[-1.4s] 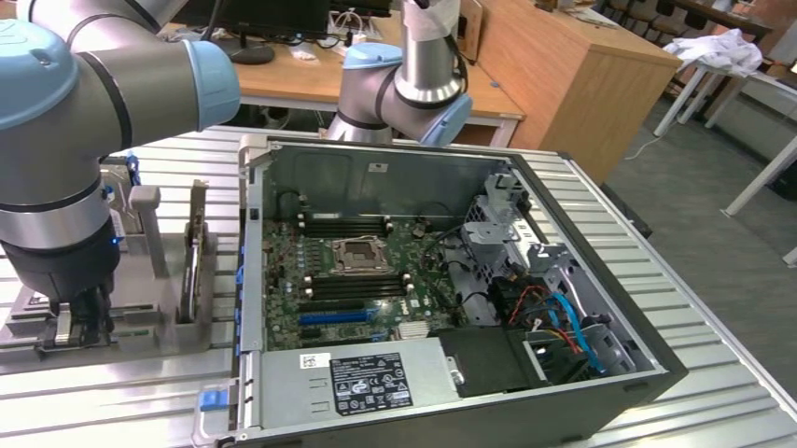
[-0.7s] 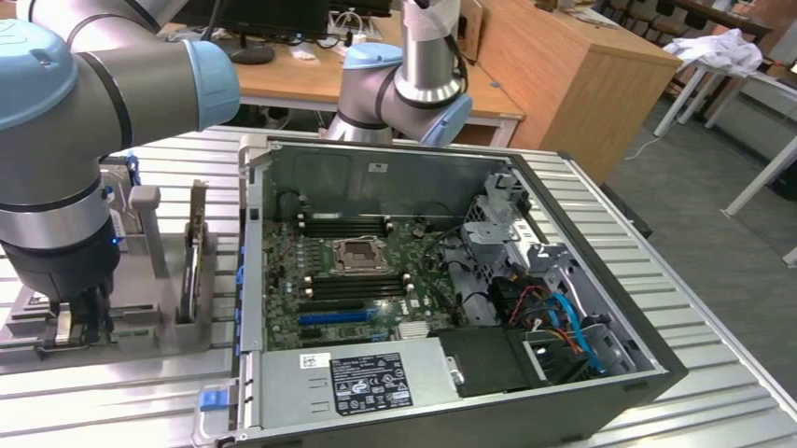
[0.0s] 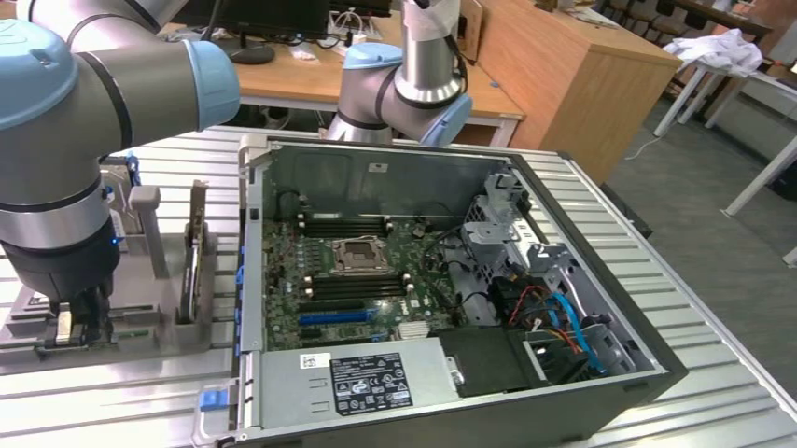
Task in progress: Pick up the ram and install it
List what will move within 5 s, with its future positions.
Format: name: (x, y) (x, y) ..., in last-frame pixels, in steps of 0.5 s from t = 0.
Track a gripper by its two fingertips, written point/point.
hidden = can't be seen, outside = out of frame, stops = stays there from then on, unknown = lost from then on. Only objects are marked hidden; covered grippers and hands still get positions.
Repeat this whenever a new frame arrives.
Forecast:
green RAM stick: (78, 343) (78, 343) (78, 343) (76, 341) (74, 338) (73, 334) (71, 330) (68, 326) (66, 320) (64, 315) (62, 310)
gripper: (98, 337)/(98, 339) (98, 337)/(98, 339) (98, 336)/(97, 338) (97, 334)/(96, 335) (96, 331)/(95, 333) (94, 327)/(94, 329) (92, 322)/(92, 324) (90, 317)/(90, 318) (88, 311)/(87, 312) (86, 305)/(85, 306) (84, 300)/(84, 302)

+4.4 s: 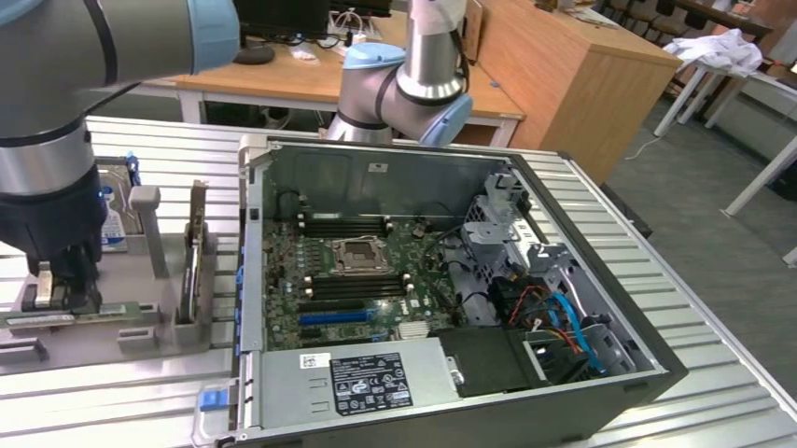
green RAM stick: (65, 316) (62, 311) (60, 306) (57, 301) (55, 295) (52, 290) (49, 284) (46, 277) (42, 269) (39, 260) (35, 252)
gripper: (86, 306)/(86, 308) (85, 301)/(84, 303) (83, 296)/(82, 298) (81, 291)/(81, 293) (79, 286)/(79, 287) (77, 280)/(76, 281) (75, 274)/(75, 275) (73, 266)/(72, 267) (70, 258)/(69, 259) (67, 248)/(66, 250) (64, 240)/(63, 241)

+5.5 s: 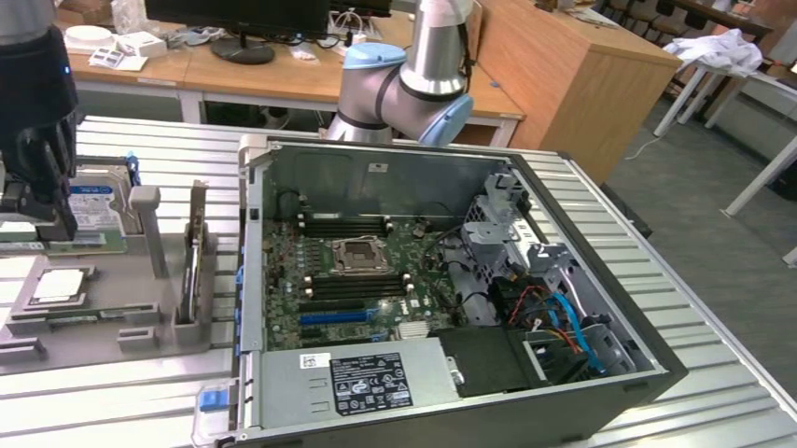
green RAM stick: (32, 245) (29, 236) (25, 227) (21, 218) (22, 213) (29, 213) (37, 213) (47, 213) (60, 213) (73, 213) (87, 213)
gripper: (62, 232)/(61, 234) (59, 225)/(58, 226) (54, 209)/(53, 210) (51, 200)/(50, 202) (51, 200)/(51, 202) (58, 201)/(58, 202) (68, 201)/(67, 202) (80, 201)/(80, 203) (94, 201)/(93, 203) (108, 202)/(107, 203) (123, 202)/(122, 203)

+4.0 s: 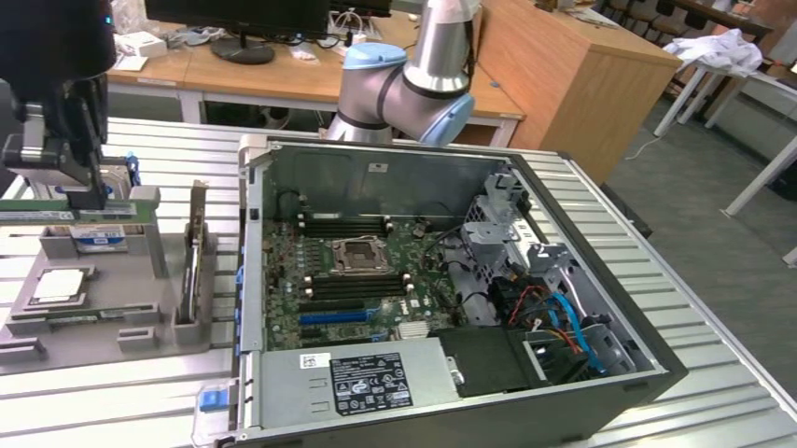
green RAM stick: (60, 213) (73, 213) (87, 213) (100, 213) (115, 213) (130, 213) (145, 213) (159, 213) (172, 213) (184, 214) (196, 214)
gripper: (94, 201)/(93, 203) (108, 202)/(107, 203) (123, 202)/(122, 203) (136, 202)/(136, 204) (150, 203)/(150, 204) (164, 203)/(164, 204) (179, 203)/(178, 205) (192, 204)/(192, 205) (205, 204)/(205, 205) (218, 204)/(218, 206) (232, 205)/(232, 206)

